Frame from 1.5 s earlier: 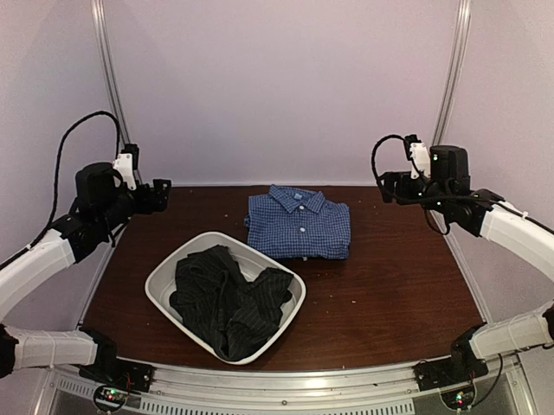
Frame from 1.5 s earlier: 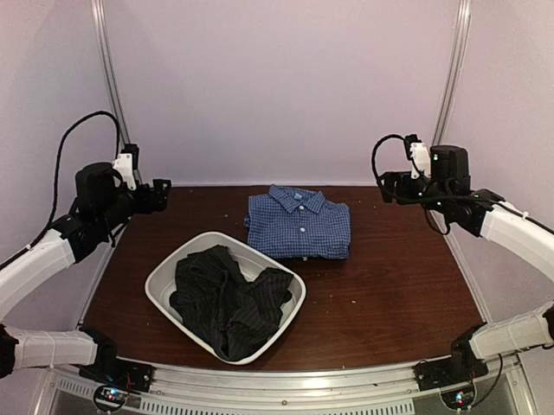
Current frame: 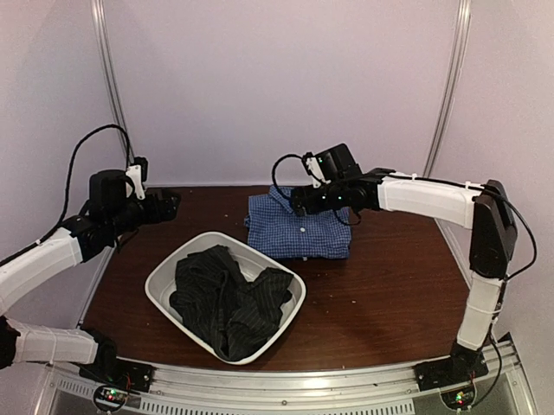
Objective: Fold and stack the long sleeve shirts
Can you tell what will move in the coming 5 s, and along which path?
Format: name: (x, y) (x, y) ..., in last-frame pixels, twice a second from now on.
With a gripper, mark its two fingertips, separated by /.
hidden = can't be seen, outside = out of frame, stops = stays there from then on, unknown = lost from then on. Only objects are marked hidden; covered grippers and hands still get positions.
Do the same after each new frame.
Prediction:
folded blue checked shirt: (299, 225) (324, 223) (348, 221) (405, 227) (419, 226) stops
white plastic basin: (225, 297) (225, 297) (225, 297) (225, 297) (225, 297) (225, 297) (225, 297) (234, 276) (244, 254) (242, 253) (224, 243)
dark pinstriped shirt: (229, 302) (229, 302) (229, 302) (229, 302) (229, 302) (229, 302) (229, 302) (234, 281) (239, 259) (238, 259) (221, 247)
robot's left gripper: (151, 200)/(180, 197) (150, 200)/(179, 196) (150, 201)/(179, 198) (150, 201)/(179, 197) (149, 226)/(179, 223) (145, 260)/(174, 252) (146, 265)/(175, 257) (148, 260)/(177, 252) (167, 251)/(195, 245) (181, 251)/(193, 249) (183, 243)/(186, 243)
robot's right gripper: (291, 203)/(320, 197) (246, 226)/(275, 215) (296, 223)/(324, 217) (367, 223)/(394, 218) (381, 233)/(409, 225) (311, 247)/(339, 231) (259, 265)/(278, 253) (268, 253)/(270, 252) (283, 237)/(286, 237) (278, 235)/(292, 237) (293, 215)/(315, 217)

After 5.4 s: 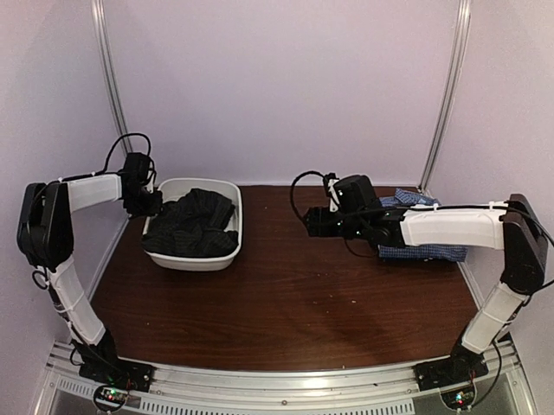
white plastic basin: (194, 224) (167, 216) (160, 216) stops
dark pinstriped shirt: (191, 226) (164, 216) (158, 217) (158, 217) (158, 217) (158, 216) (159, 210) (213, 210) (269, 211) (311, 226) (306, 253)
robot's left gripper: (152, 210)/(155, 210) (132, 201)/(134, 201) (114, 197)/(134, 200) (151, 184)/(173, 189) (161, 204)/(180, 210) (149, 210)/(158, 213) (163, 178)/(163, 178) (245, 56)/(245, 56) (294, 121)/(295, 121) (312, 156)/(312, 156) (311, 191)/(325, 196)
robot's right gripper: (305, 219)/(327, 219) (312, 234)/(334, 233) (314, 231)/(336, 230) (345, 224)/(370, 225) (351, 239)/(373, 241) (364, 236)/(386, 238) (356, 225)/(377, 227) (313, 176)/(330, 176) (320, 192)/(324, 191) (388, 194)/(403, 197) (396, 210)/(428, 217)

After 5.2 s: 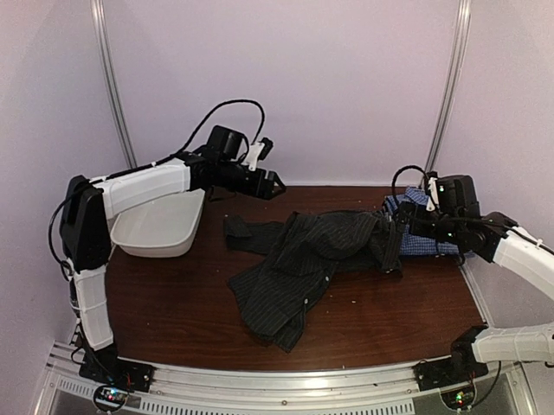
white plastic basin: (160, 216) (160, 216) (142, 212) stops
dark pinstriped shirt: (305, 263) (305, 267) (305, 267) (305, 267) (309, 265) (319, 266) (328, 266) (332, 252) (325, 188) (315, 222) (308, 274)
robot's left gripper: (264, 186)/(284, 190) (216, 216)/(238, 220) (177, 222)/(199, 226) (196, 199)/(218, 202) (253, 257)/(269, 270) (270, 268)/(280, 284) (285, 271)/(289, 283) (281, 254)/(281, 254) (222, 118)/(222, 118) (219, 183)/(219, 183) (237, 303)/(237, 303)
robot's right gripper: (394, 214)/(425, 220) (375, 220)/(406, 224) (325, 230)/(357, 223) (301, 246)/(318, 237) (386, 189)/(386, 189) (416, 206)/(416, 206) (436, 200)/(436, 200) (437, 194)/(437, 194) (433, 123)/(433, 123) (418, 159)/(418, 159) (401, 250)/(418, 252)

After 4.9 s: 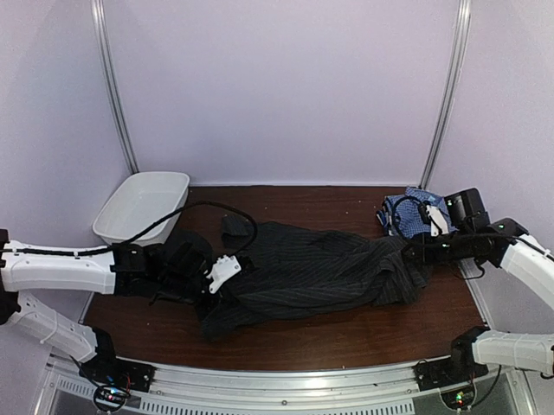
dark pinstriped shirt: (307, 273) (312, 277) (312, 280) (310, 286) (310, 288) (310, 288) (310, 288) (309, 286) (303, 275) (292, 268) (286, 264)
robot's left gripper: (236, 302)/(236, 302) (241, 292)/(241, 293) (247, 305)/(255, 325) (253, 344)/(254, 354) (246, 320)/(256, 336) (238, 322)/(250, 334) (241, 327)/(248, 334) (245, 333)/(245, 333) (222, 262)/(222, 262) (202, 222)/(202, 222) (207, 214)/(207, 214)
robot's right gripper: (402, 252)/(413, 253) (389, 253)/(410, 253) (368, 289)/(390, 286) (359, 288)/(382, 285) (359, 289)/(380, 286) (358, 290)/(380, 286) (358, 291)/(380, 287) (359, 290)/(381, 287) (360, 273)/(385, 270) (356, 277)/(380, 269) (344, 301)/(366, 286)

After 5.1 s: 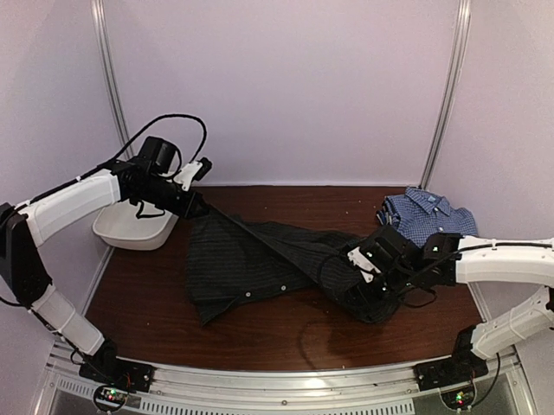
dark pinstriped shirt: (285, 264) (285, 263) (287, 230) (291, 178) (290, 173) (280, 194) (298, 177) (282, 186) (270, 218) (286, 250) (287, 241)
robot's left gripper: (208, 212)/(208, 212) (206, 214)/(207, 214) (194, 194)/(194, 194) (162, 88)/(162, 88) (96, 81)/(96, 81) (137, 81)/(137, 81) (160, 79)/(160, 79) (118, 75)/(118, 75) (144, 107)/(144, 107) (215, 155)/(215, 155) (198, 180)/(223, 182)
robot's right gripper: (344, 306)/(366, 290) (360, 300)/(367, 295) (376, 190)/(376, 190) (387, 111)/(387, 111) (464, 91)/(464, 91) (436, 95)/(436, 95) (416, 85)/(416, 85) (433, 104)/(433, 104) (414, 147)/(414, 147) (376, 176)/(376, 176) (361, 197)/(387, 193)

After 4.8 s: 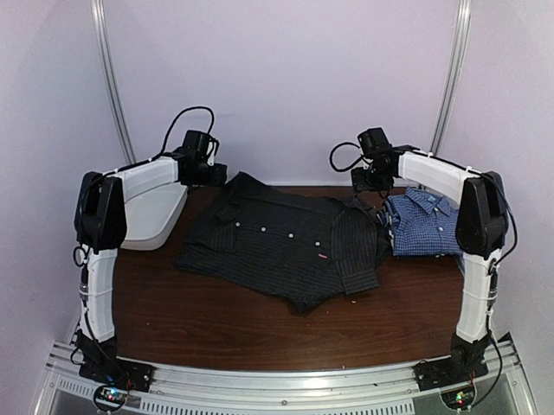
dark pinstriped shirt: (287, 241) (287, 241) (286, 241) (286, 242) (291, 253) (293, 258) (293, 252) (294, 244) (284, 233) (287, 248) (290, 262)
robot's left gripper: (208, 177)/(226, 178) (185, 179)/(211, 181) (181, 202)/(207, 206) (204, 226)/(228, 243) (228, 255)/(238, 288) (248, 298)/(254, 330) (239, 313)/(243, 322) (225, 266)/(225, 266) (204, 173)/(204, 173) (194, 218)/(194, 218) (190, 219)/(190, 219)
robot's right gripper: (358, 185)/(379, 184) (330, 252)/(353, 239) (304, 314)/(318, 295) (322, 284)/(322, 284) (376, 255)/(376, 255) (378, 253)/(378, 253) (378, 251)/(378, 251) (376, 212)/(376, 212) (372, 176)/(372, 176) (311, 275)/(330, 262) (343, 279)/(366, 268)

